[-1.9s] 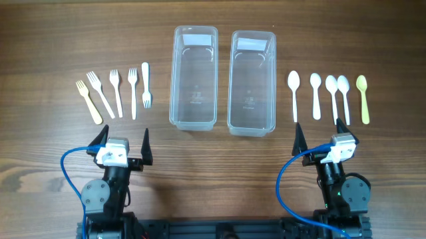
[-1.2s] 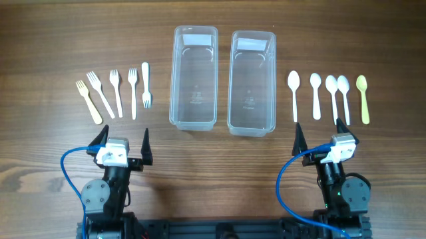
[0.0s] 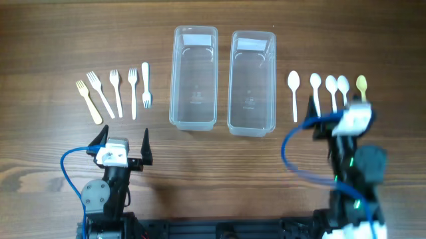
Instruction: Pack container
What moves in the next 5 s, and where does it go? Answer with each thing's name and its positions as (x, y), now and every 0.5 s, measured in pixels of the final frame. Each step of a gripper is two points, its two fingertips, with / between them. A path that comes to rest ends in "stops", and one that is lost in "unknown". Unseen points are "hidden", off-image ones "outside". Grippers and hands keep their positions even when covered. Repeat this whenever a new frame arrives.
white wide-handled spoon: (315, 96) (315, 96) (315, 96) (315, 96) (315, 96) (315, 96) (315, 96) (318, 96) (321, 90) (323, 54) (270, 62)
robot's right gripper: (313, 89)/(354, 87) (304, 28)/(344, 24) (310, 57)/(343, 59) (310, 63)/(343, 63) (303, 80)/(329, 79) (305, 87)/(328, 85) (303, 93)/(324, 91) (316, 92)/(324, 92) (319, 91)/(321, 91) (320, 48)/(322, 48) (261, 58)/(263, 58)

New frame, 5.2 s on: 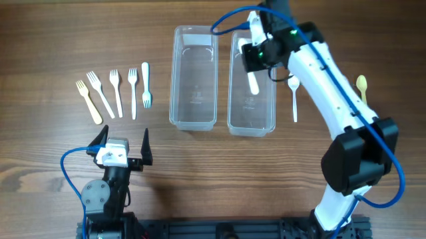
white wide-handled spoon: (248, 66) (248, 75) (247, 85) (246, 91) stops
robot's right gripper: (247, 61)/(248, 61) (240, 71)/(252, 69) (276, 58)/(290, 58) (291, 74)/(305, 74) (298, 81)/(311, 82) (292, 84)/(304, 84) (294, 89)/(305, 89) (291, 90)/(302, 89) stops

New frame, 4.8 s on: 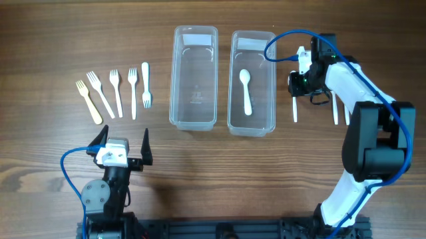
white plastic spoon: (294, 94) (294, 94) (303, 73) (285, 64) (257, 66) (253, 77) (249, 88) (247, 95) stops
robot's right gripper: (290, 89)/(301, 89) (293, 91)/(296, 91) (300, 81)/(300, 81) (291, 54)/(292, 54) (251, 70)/(251, 70) (241, 80)/(255, 79) (295, 41)/(316, 40) (329, 74)/(347, 74) (323, 94)/(337, 94) (325, 95)/(338, 95) (331, 99)/(341, 100)

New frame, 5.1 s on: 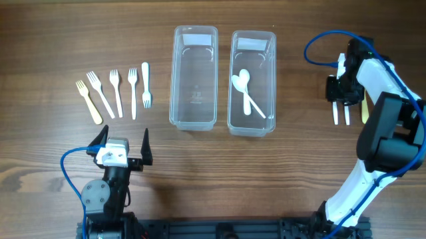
white plastic spoon: (247, 95) (247, 95) (247, 95) (247, 95) (244, 96) (240, 98) stops
white plastic spoon: (333, 98) (320, 80) (307, 63) (294, 46) (272, 63) (249, 81) (236, 91) stops
robot's right gripper: (331, 99)/(341, 100) (333, 99)/(335, 99) (329, 91)/(330, 91) (291, 47)/(292, 47) (255, 58)/(257, 57) (260, 67)/(275, 63) (326, 63)/(341, 63) (343, 91)/(359, 94) (344, 98)/(360, 101) (338, 101)/(353, 104) (340, 101)/(349, 103)

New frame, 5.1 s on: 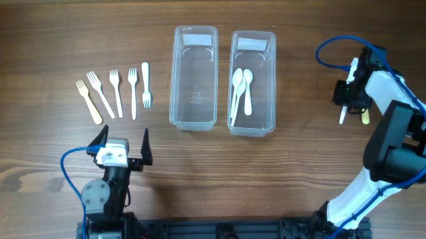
white plastic spoon: (347, 98) (345, 98) (334, 80) (291, 46) (262, 65) (262, 84) stops
robot's right gripper: (340, 101)/(348, 103) (345, 103)/(345, 103) (341, 79)/(342, 79) (283, 54)/(284, 54) (257, 71)/(260, 70) (262, 67)/(275, 64) (361, 56)/(385, 58) (368, 84)/(388, 87) (355, 96)/(372, 98) (353, 95)/(370, 96) (356, 95)/(361, 95)

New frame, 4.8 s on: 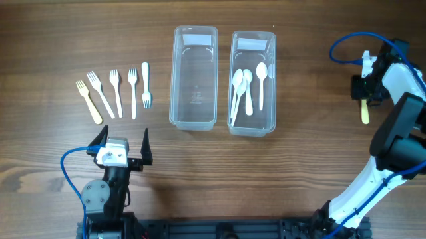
white plastic spoon: (236, 91) (236, 91) (236, 91) (236, 91) (236, 91) (236, 93) (236, 95) (236, 98) stops
yellow plastic spoon: (363, 98) (358, 99) (329, 73) (283, 52) (253, 65) (246, 76) (247, 78) stops
robot's left gripper: (108, 127)/(145, 130) (108, 127)/(145, 130) (108, 127)/(145, 130) (108, 127)/(145, 130) (108, 127)/(145, 130) (108, 127)/(145, 130) (108, 127)/(145, 130) (108, 127)/(145, 130) (108, 127)/(145, 130) (89, 99)/(130, 100) (101, 58)/(137, 59)
robot's right gripper: (355, 95)/(366, 95) (357, 95)/(359, 95) (330, 72)/(332, 72) (272, 43)/(274, 42) (247, 58)/(248, 57) (235, 67)/(252, 62) (307, 33)/(342, 34) (369, 41)/(408, 51) stops

